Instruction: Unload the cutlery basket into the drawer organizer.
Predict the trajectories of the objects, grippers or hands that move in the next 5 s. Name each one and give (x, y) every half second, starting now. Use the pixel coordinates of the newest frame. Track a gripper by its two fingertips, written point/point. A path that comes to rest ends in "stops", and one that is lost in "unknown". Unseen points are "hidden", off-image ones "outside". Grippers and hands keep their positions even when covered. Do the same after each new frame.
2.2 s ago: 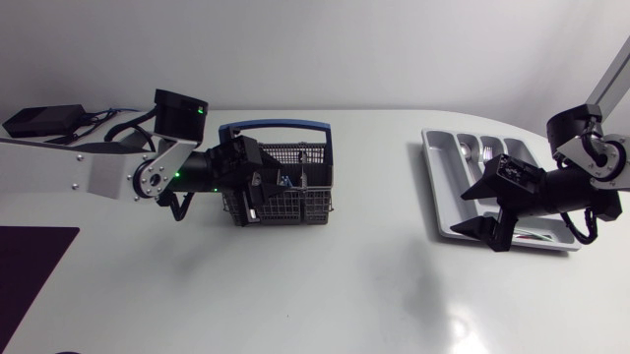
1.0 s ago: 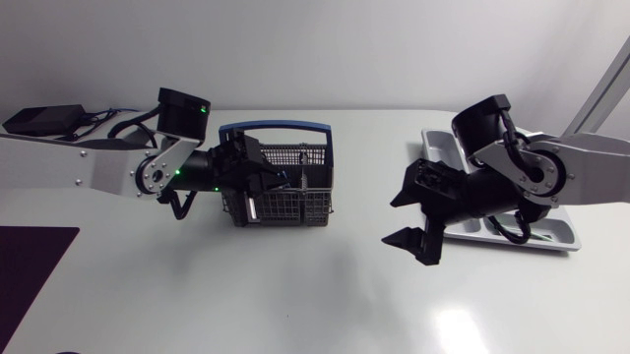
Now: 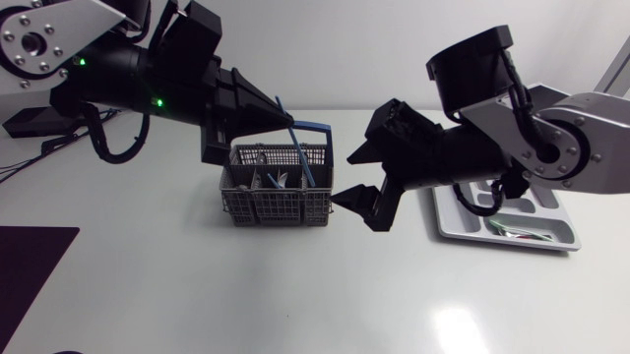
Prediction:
blue chopstick: (295, 142) (320, 175) (327, 175) (346, 183) (419, 176) (452, 173) hidden hidden hidden hidden hidden
blue chopstick: (281, 190) (281, 190) (281, 190) (281, 190) (281, 190) (281, 190) (281, 190) (281, 190) (281, 190) (279, 165) (284, 129)
robot's left gripper: (294, 122)/(294, 122) (320, 152)/(320, 153) (323, 149)/(323, 150) (308, 100)/(308, 100) (241, 109)/(258, 148) (244, 154)/(251, 200) (266, 169)/(272, 206) (276, 179)/(279, 194) (280, 175)/(281, 179) (273, 141)/(273, 142) (281, 103)/(282, 104)
robot's right gripper: (329, 203)/(349, 162) (317, 194)/(333, 167) (319, 188)/(321, 184) (332, 208)/(333, 207) (412, 186)/(413, 185) (452, 171)/(453, 171) (444, 188)/(458, 190) (428, 187)/(455, 188) (417, 186)/(445, 185) (401, 180)/(432, 173) (380, 183)/(411, 161)

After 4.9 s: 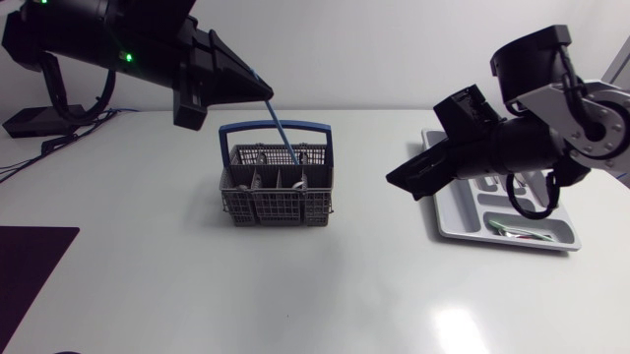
blue chopstick: (276, 117) (316, 177) (325, 198) (358, 194) (409, 186) (452, 180) (456, 184) (449, 197) stops
robot's left gripper: (270, 93)/(270, 94) (315, 147)/(315, 148) (324, 168)/(324, 168) (324, 167)/(324, 168) (292, 94)/(293, 94) (287, 135)/(287, 136) (303, 167)/(304, 168) (306, 166)/(306, 167) (303, 176)/(303, 176) (293, 177)/(294, 177) (283, 174)/(288, 180)
robot's right gripper: (386, 181)/(418, 164) (352, 207)/(380, 175) (324, 225)/(342, 200) (326, 219)/(328, 216) (360, 221)/(361, 220) (454, 189)/(455, 188) (453, 192)/(455, 192) (446, 191)/(474, 193) (446, 194)/(477, 196) (453, 197)/(484, 199) (456, 193)/(488, 196)

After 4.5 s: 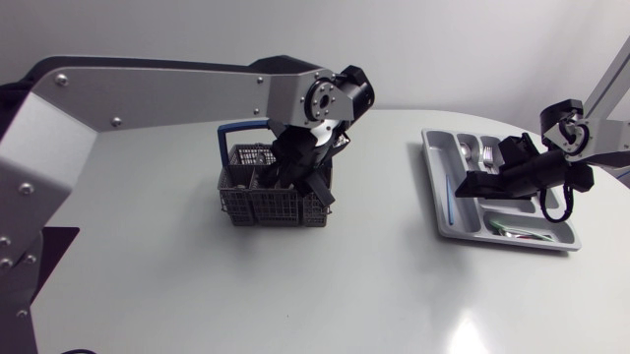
white plastic spoon: (289, 195) hidden hidden hidden hidden (365, 222) (366, 221) (368, 219) (393, 226) (463, 228) (517, 215)
robot's left gripper: (293, 177)/(294, 177) (283, 174)/(288, 180) (281, 165)/(282, 166) (286, 127)/(286, 128) (340, 180)/(341, 180) (349, 197)/(349, 197) (350, 203)/(351, 203) (342, 196)/(354, 201) (298, 112)/(334, 125) (239, 133)/(264, 162) (231, 147)/(248, 183)
robot's right gripper: (453, 197)/(484, 199) (456, 193)/(488, 196) (457, 194)/(489, 195) (440, 180)/(470, 175) (400, 214)/(426, 185) (366, 232)/(384, 199) (354, 229)/(365, 209) (358, 219)/(359, 217) (382, 225)/(382, 225) (455, 234)/(455, 233) (515, 221)/(515, 221)

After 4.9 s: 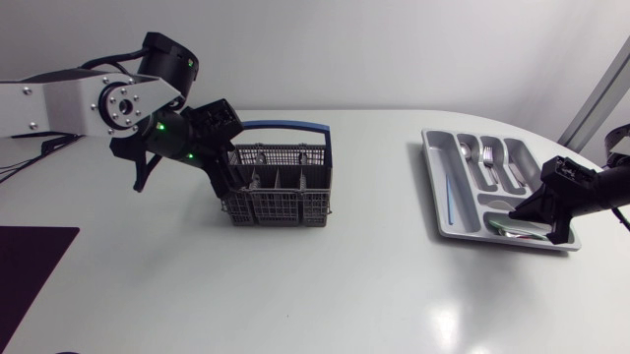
white plastic spoon: (517, 213) (519, 220) (521, 226) (524, 232) stops
robot's left gripper: (234, 147)/(252, 183) (229, 145)/(244, 183) (233, 144)/(246, 183) (232, 155)/(240, 189) (233, 163)/(236, 183) (238, 170)/(239, 187) (238, 174)/(239, 190) (240, 175)/(241, 192) (240, 175)/(241, 192) (236, 168)/(238, 185) (237, 168)/(238, 185)
robot's right gripper: (508, 219)/(508, 219) (520, 234)/(520, 227) (524, 225)/(533, 193) (488, 243)/(498, 206) (483, 246)/(494, 206) (481, 247)/(491, 208) (479, 246)/(490, 206) (472, 247)/(483, 206) (408, 248)/(420, 205) (338, 230)/(357, 196) (308, 231)/(330, 198)

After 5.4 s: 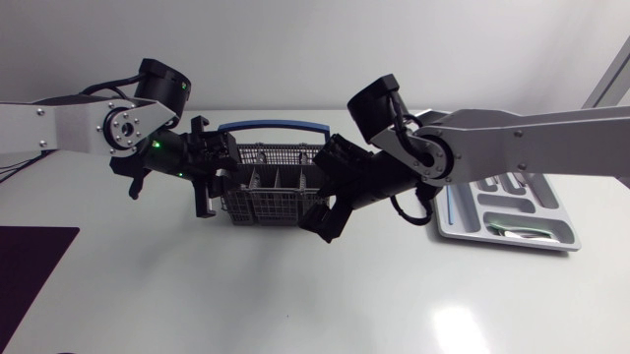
robot's left gripper: (238, 169)/(240, 185) (239, 170)/(240, 186) (238, 175)/(239, 192) (238, 175)/(239, 191) (238, 171)/(240, 188) (241, 168)/(243, 184) (243, 167)/(244, 183) (233, 166)/(235, 182) (234, 173)/(234, 175) (224, 149)/(224, 150) (247, 142)/(247, 143)
robot's right gripper: (297, 229)/(320, 196) (295, 228)/(318, 196) (292, 227)/(315, 194) (292, 227)/(315, 195) (292, 227)/(315, 194) (292, 228)/(315, 195) (291, 229)/(314, 196) (291, 229)/(314, 196) (290, 231)/(313, 198) (291, 237)/(314, 203) (303, 214)/(329, 177)

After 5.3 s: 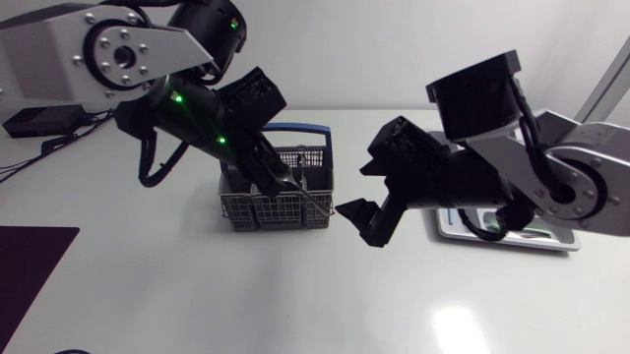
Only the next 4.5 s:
metal spoon: (303, 194) (329, 204) (339, 209) (338, 211) (337, 212) (377, 216) (445, 222) (518, 224) (523, 230) (521, 229)
robot's left gripper: (284, 170)/(285, 171) (311, 183)/(312, 183) (315, 188)/(316, 188) (316, 191)/(317, 192) (315, 193)/(316, 194) (315, 162)/(316, 162) (248, 110)/(249, 110) (195, 123)/(196, 123) (171, 132)/(208, 143) (168, 145)/(205, 157)
robot's right gripper: (335, 213)/(363, 174) (337, 225)/(363, 183) (331, 219)/(344, 197) (328, 207)/(332, 199) (329, 209)/(329, 208) (338, 226)/(339, 225) (432, 226)/(432, 225) (507, 229)/(508, 228) (517, 233)/(517, 229) (518, 226)/(524, 194)

